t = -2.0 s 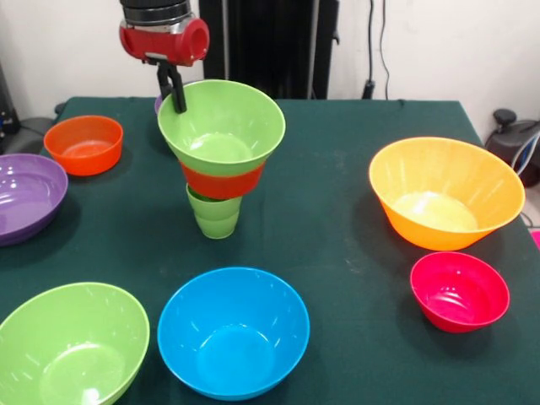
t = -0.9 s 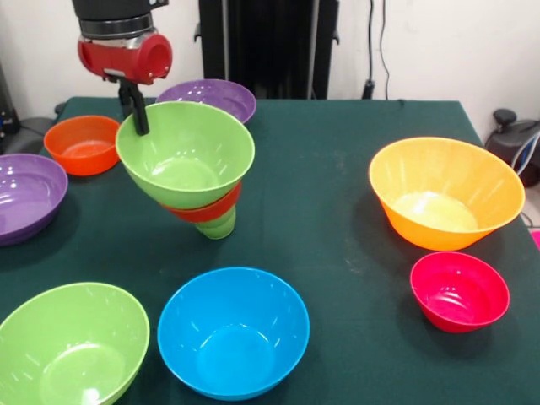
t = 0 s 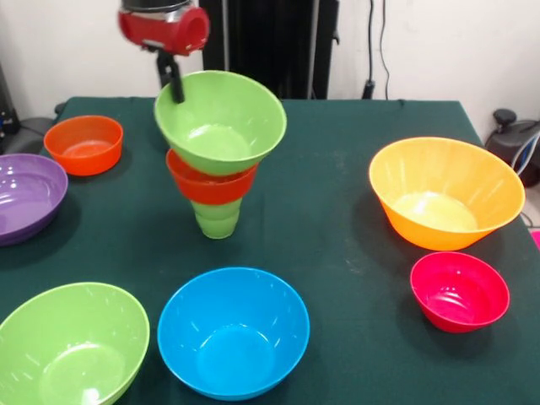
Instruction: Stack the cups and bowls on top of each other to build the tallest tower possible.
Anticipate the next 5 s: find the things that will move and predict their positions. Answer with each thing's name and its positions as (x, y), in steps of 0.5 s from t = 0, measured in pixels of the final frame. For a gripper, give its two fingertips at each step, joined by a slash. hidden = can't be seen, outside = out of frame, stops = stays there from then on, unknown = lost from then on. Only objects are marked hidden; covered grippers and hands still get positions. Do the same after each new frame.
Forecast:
large green bowl: (220, 123) (245, 110) (214, 122) (206, 125) (216, 125) (217, 126) (207, 126) (201, 130) (203, 131) (211, 132) (213, 132)
small orange bowl: (213, 171) (230, 158) (212, 169) stops
gripper: (176, 101)/(176, 101) (202, 88)/(202, 88) (169, 100)/(169, 100) (163, 101)/(163, 101) (174, 102)/(174, 102) (175, 102)/(175, 102) (166, 103)/(166, 103) (157, 107)/(157, 107) (160, 108)/(160, 108) (168, 109)/(168, 109) (170, 109)/(170, 109)

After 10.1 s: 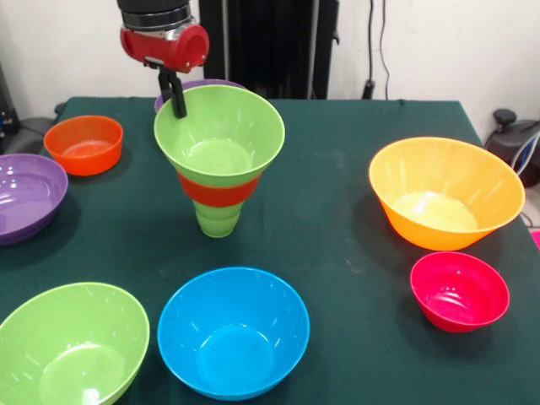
large green bowl: (219, 136) (219, 136) (218, 136) (208, 134) stops
gripper: (178, 116)/(178, 116) (178, 116)/(178, 116) (178, 115)/(178, 115) (188, 118)/(166, 111) (186, 117)/(164, 110) (183, 116)/(162, 109) (153, 89)/(133, 82) (131, 37)/(112, 32) outside outside (89, 54)/(57, 45)

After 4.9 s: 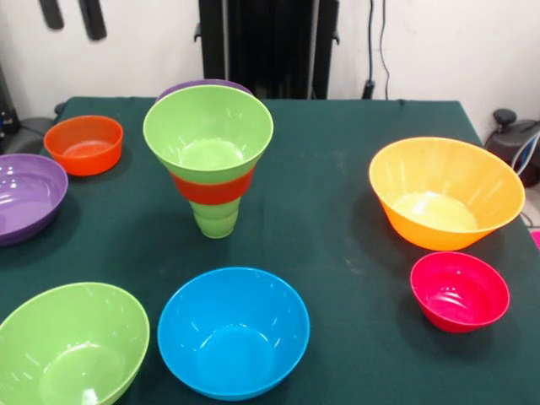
gripper: (95, 28)/(64, 19) (33, 117)/outside outside outside outside outside outside outside outside outside outside

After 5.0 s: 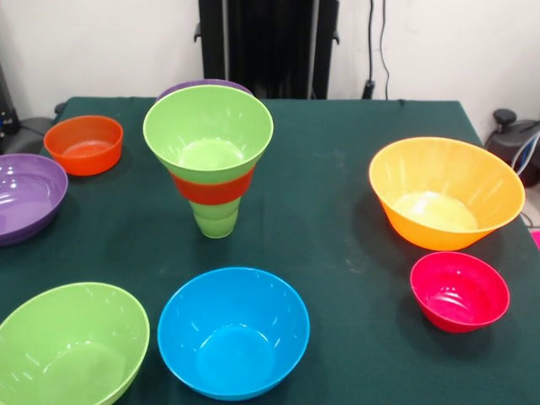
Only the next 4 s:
gripper: outside outside outside outside (20, 42)/(5, 35) (34, 65)/(18, 59) (42, 71)/(26, 66) stops

